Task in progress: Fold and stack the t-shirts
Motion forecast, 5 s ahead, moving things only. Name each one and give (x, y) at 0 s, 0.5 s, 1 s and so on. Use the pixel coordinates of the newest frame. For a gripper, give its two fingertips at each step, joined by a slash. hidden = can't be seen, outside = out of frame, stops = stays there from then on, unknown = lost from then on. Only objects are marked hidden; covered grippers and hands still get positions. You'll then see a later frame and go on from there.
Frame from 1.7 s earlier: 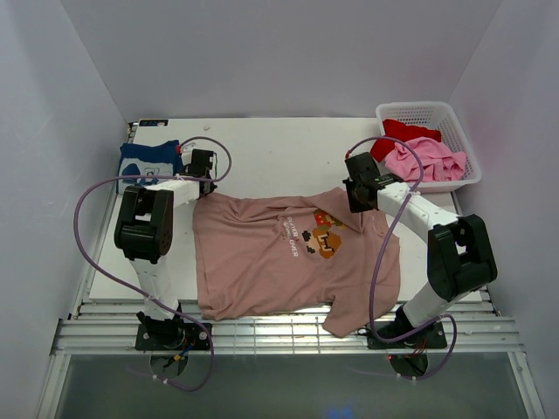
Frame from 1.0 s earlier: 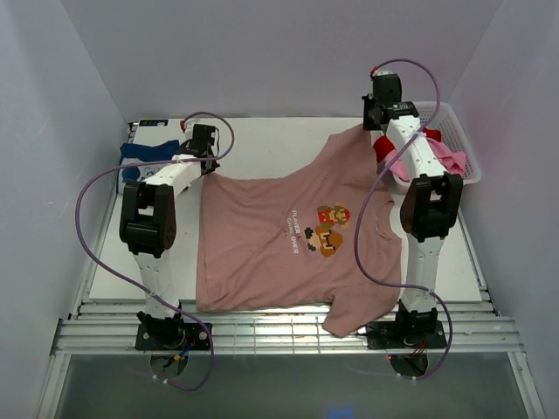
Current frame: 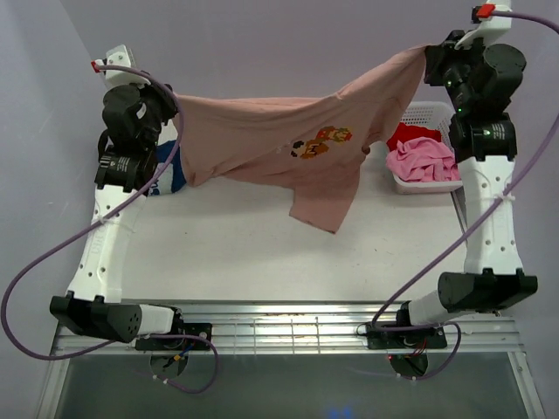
dusty pink printed t-shirt: (301, 137) (301, 164) (331, 217) (318, 230) (310, 230) (309, 230) (309, 231) (309, 237) (310, 242) stops
robot's left gripper: (168, 86)/(168, 86) (167, 103)/(167, 103) (135, 114)/(135, 114) (185, 115)/(185, 115) (200, 181)/(200, 181) (199, 170)/(199, 170) (192, 175)/(192, 175) (193, 187)/(193, 187) (197, 197)/(197, 197) (205, 221)/(205, 221) (194, 226)/(207, 221)
robot's right gripper: (430, 47)/(430, 47) (448, 70)/(448, 70) (528, 68)/(528, 68) (423, 51)/(424, 51) (366, 122)/(366, 122) (346, 143)/(347, 143) (359, 157)/(359, 157) (374, 166)/(374, 166) (386, 177)/(386, 177) (396, 182)/(397, 181) (394, 200)/(404, 199)

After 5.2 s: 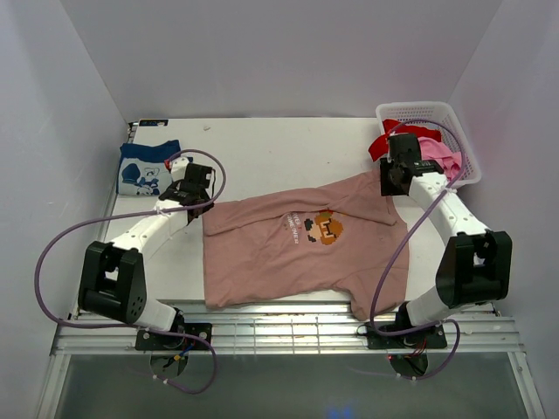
dusty pink printed t-shirt: (311, 244) (311, 244) (308, 240) (295, 226) stops
robot's left gripper: (194, 209)/(202, 204) (207, 209)/(207, 209) (207, 202)/(207, 202) (199, 178)/(199, 178) (197, 176)/(201, 175) (196, 170)/(208, 165) (195, 179)/(208, 173) (193, 178)/(206, 173) (193, 178)/(206, 173) (193, 180)/(206, 175) (195, 184)/(208, 179)
robot's right gripper: (388, 191)/(401, 191) (369, 176)/(369, 176) (365, 179)/(365, 179) (364, 177)/(364, 177) (361, 155)/(367, 155) (343, 173)/(349, 173) (337, 177)/(343, 177) (339, 183)/(346, 183) (343, 185)/(343, 185) (334, 198)/(334, 198) (329, 225)/(334, 224)

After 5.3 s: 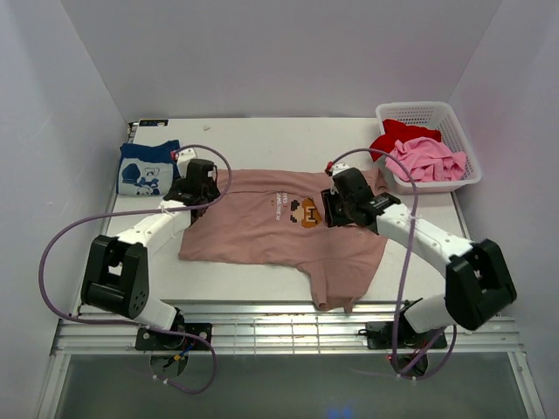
dusty pink printed t-shirt: (293, 223) (293, 223) (293, 223) (293, 223) (293, 221) (293, 205) stops
robot's left gripper: (197, 195)/(210, 189) (194, 235)/(209, 229) (201, 219)/(205, 218) (210, 190)/(210, 190) (203, 188)/(203, 188) (203, 176)/(203, 176) (189, 152)/(204, 146) (179, 237)/(194, 230) (177, 243)/(192, 235) (178, 242)/(193, 235) (183, 239)/(197, 232)
robot's right gripper: (326, 219)/(337, 216) (348, 261)/(356, 260) (356, 252)/(356, 252) (359, 202)/(359, 202) (357, 186)/(357, 186) (350, 163)/(350, 163) (355, 157)/(364, 156) (343, 250)/(352, 248) (344, 264)/(353, 262) (344, 279)/(354, 278) (344, 285)/(354, 284)

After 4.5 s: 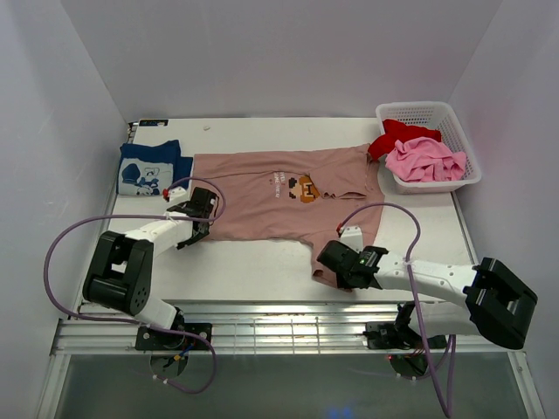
dusty pink printed t-shirt: (293, 201) (294, 203) (294, 205) (294, 206) (291, 201) (288, 192) (286, 186) (286, 183) stops
robot's left gripper: (178, 242)/(193, 235) (183, 240)/(197, 233) (184, 243)/(194, 238) (189, 239)/(189, 239) (191, 214)/(191, 214) (191, 191)/(191, 191) (192, 181)/(192, 181) (191, 175)/(191, 175) (194, 172)/(194, 172) (179, 159)/(193, 154) (239, 167)/(254, 164)
robot's right gripper: (344, 279)/(354, 278) (344, 285)/(354, 285) (348, 289)/(350, 289) (349, 286)/(349, 286) (353, 240)/(353, 240) (343, 182)/(344, 182) (351, 160)/(351, 160) (355, 151)/(355, 151) (352, 155)/(352, 155) (352, 144)/(367, 140) (337, 154)/(351, 151)

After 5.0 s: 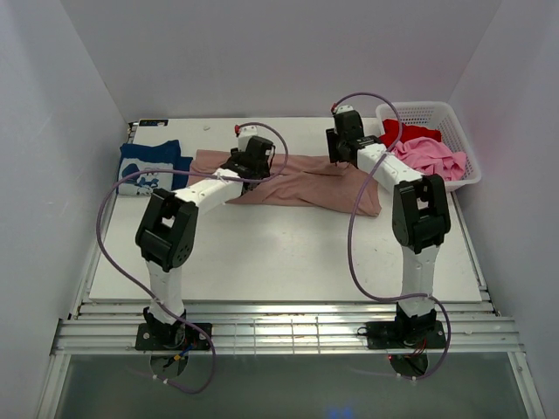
robot's left gripper: (243, 170)/(258, 168) (252, 185)/(266, 183) (250, 190)/(264, 188) (250, 190)/(264, 187) (225, 191)/(240, 188) (190, 203)/(204, 198) (188, 199)/(201, 194) (188, 199)/(201, 193) (204, 180)/(219, 174) (213, 180)/(227, 177) (210, 180)/(224, 177)
robot's right gripper: (336, 156)/(350, 153) (333, 167)/(333, 167) (327, 153)/(332, 152) (341, 148)/(347, 147) (350, 194)/(350, 194) (355, 208)/(355, 208) (360, 207)/(360, 207) (377, 197)/(377, 197) (375, 148)/(378, 148) (340, 147)/(344, 147) (331, 150)/(336, 149)

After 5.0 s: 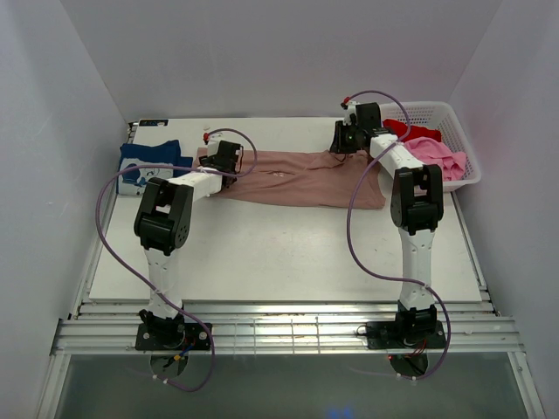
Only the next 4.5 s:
dusty pink printed t-shirt: (291, 178) (291, 178) (291, 178) (291, 178) (291, 179) (291, 179) (291, 179) (288, 176) (285, 180) (282, 193)
robot's left gripper: (210, 180)/(224, 177) (209, 182)/(223, 178) (209, 182)/(223, 179) (210, 183)/(224, 179) (203, 188)/(217, 184) (200, 162)/(203, 160) (203, 189)/(203, 189) (203, 194)/(203, 194) (211, 217)/(211, 217) (240, 255)/(240, 255)
robot's right gripper: (331, 150)/(336, 150) (329, 157)/(331, 157) (327, 157)/(327, 157) (316, 147)/(322, 146) (339, 121)/(347, 120) (353, 177)/(353, 177) (358, 191)/(358, 191) (355, 184)/(355, 184) (350, 168)/(350, 168) (346, 158)/(346, 158)

